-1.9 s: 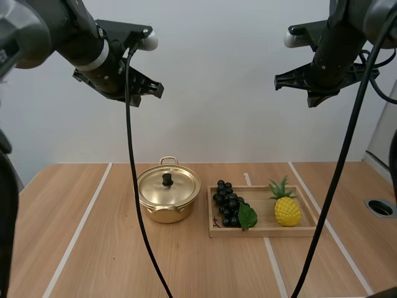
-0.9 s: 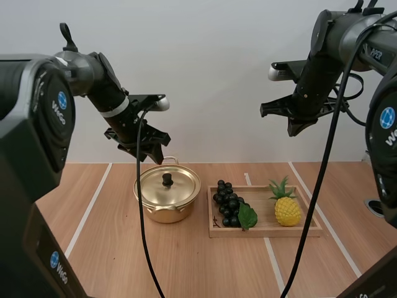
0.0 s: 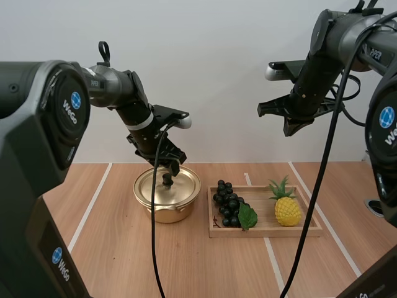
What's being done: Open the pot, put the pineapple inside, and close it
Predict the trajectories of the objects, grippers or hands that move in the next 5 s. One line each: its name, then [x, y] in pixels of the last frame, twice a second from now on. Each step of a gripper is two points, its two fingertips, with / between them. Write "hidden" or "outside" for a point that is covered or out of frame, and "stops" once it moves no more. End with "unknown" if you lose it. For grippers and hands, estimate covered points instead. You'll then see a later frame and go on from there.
gold pot lid with black knob: [167, 185] [167, 185] [167, 185] [169, 185] [170, 149] [164, 104] [153, 58] [150, 50] [149, 52] [149, 54] [150, 56]
robot's left gripper: [161, 165]/[178, 173] [160, 175]/[178, 183] [163, 179]/[176, 185] [168, 182]/[176, 186] [168, 149]/[176, 152] [162, 98]/[171, 103] [147, 43]/[159, 51] [146, 42]/[158, 50] [144, 43]/[156, 51] [145, 45]/[156, 53] [145, 47]/[157, 55]
robot's right gripper: [287, 132]/[287, 132] [287, 132]/[287, 132] [287, 132]/[287, 132] [287, 132]/[287, 132] [288, 132]/[288, 132] [287, 137]/[287, 137] [284, 175]/[284, 175] [270, 176]/[299, 174] [269, 208]/[298, 206] [273, 208]/[301, 204] [272, 213]/[299, 208]

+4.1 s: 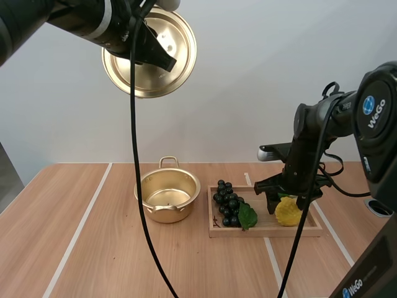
gold pot lid with black knob: [149, 53] [149, 54] [150, 56] [147, 41] [142, 16] hidden hidden hidden hidden hidden hidden
yellow toy pineapple: [285, 205] [285, 205] [285, 205] [285, 193] [285, 172] [287, 131] [253, 80] [190, 109] [173, 159] [173, 172] [174, 181]
robot's left gripper: [144, 44]/[156, 51] [145, 46]/[157, 54] [145, 48]/[157, 56] [145, 48]/[157, 55] [145, 45]/[156, 53] outside outside outside outside outside outside
robot's right gripper: [270, 210]/[300, 207] [273, 209]/[301, 205] [271, 213]/[299, 208] [272, 217]/[297, 213] [274, 210]/[298, 206] [275, 144]/[301, 141] [242, 83]/[267, 83] [166, 117]/[189, 113] [159, 173]/[179, 167] [163, 185]/[182, 179] [165, 194]/[183, 188]

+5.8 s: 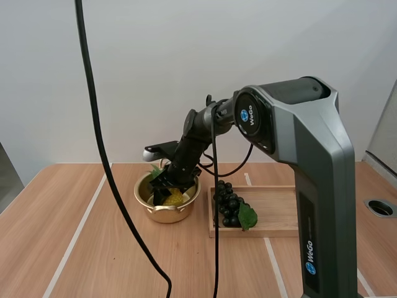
gold pot lid with black knob: hidden hidden hidden hidden hidden hidden hidden [152, 43] [161, 121] [161, 156] [163, 176]
robot's left gripper: outside outside outside outside outside outside outside [148, 32]/[160, 38] [159, 116]/[169, 121] [159, 142]/[168, 147] [163, 170]/[171, 174]
robot's right gripper: [157, 205]/[175, 197] [160, 206]/[179, 196] [162, 190]/[180, 178] [163, 162]/[183, 148] [207, 79]/[236, 70] outside [319, 5]/[319, 5] [305, 53]/[306, 53] [294, 99]/[294, 99] [290, 117]/[290, 117] [286, 130]/[286, 130]

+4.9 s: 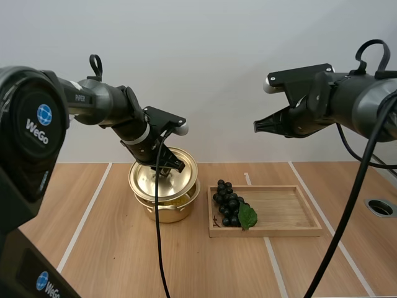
gold pot lid with black knob: [163, 174] [164, 180] [168, 182] stops
robot's left gripper: [162, 168]/[170, 172] [163, 175]/[171, 179] [169, 177]/[176, 180] [171, 179]/[179, 183] [166, 181]/[174, 185] [164, 180]/[173, 185] [155, 167]/[176, 179] [153, 104]/[159, 108] outside outside [60, 66]/[60, 66]
robot's right gripper: [287, 128]/[287, 128] [285, 133]/[285, 133] [284, 134]/[285, 134] [284, 134]/[285, 134] [284, 134]/[285, 134] [284, 134]/[285, 134] [284, 134]/[285, 134] [284, 129]/[284, 129] [305, 72]/[305, 72] [344, 2]/[344, 2] [330, 58]/[330, 58]

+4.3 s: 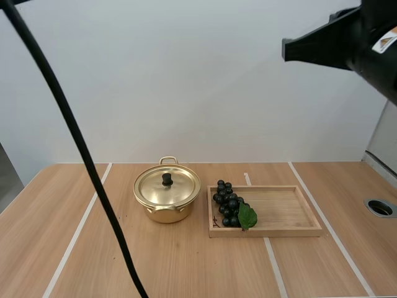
robot's left gripper: outside outside [86, 113]/[86, 113] [104, 160]/[104, 160] [116, 195]/[116, 195] [126, 202]/[126, 202] [136, 209]/[136, 209] [126, 209]/[126, 209] [121, 209]/[121, 209] [121, 212]/[121, 212] [120, 212]/[120, 212]
robot's right gripper: [332, 25]/[332, 25] [340, 18]/[340, 18] [314, 104]/[314, 104] [301, 137]/[301, 137] [301, 177]/[301, 177] [300, 208]/[300, 208] [299, 216]/[299, 216] [291, 198]/[291, 198] [289, 212]/[289, 212] [285, 223]/[285, 223] [285, 223]/[285, 223]

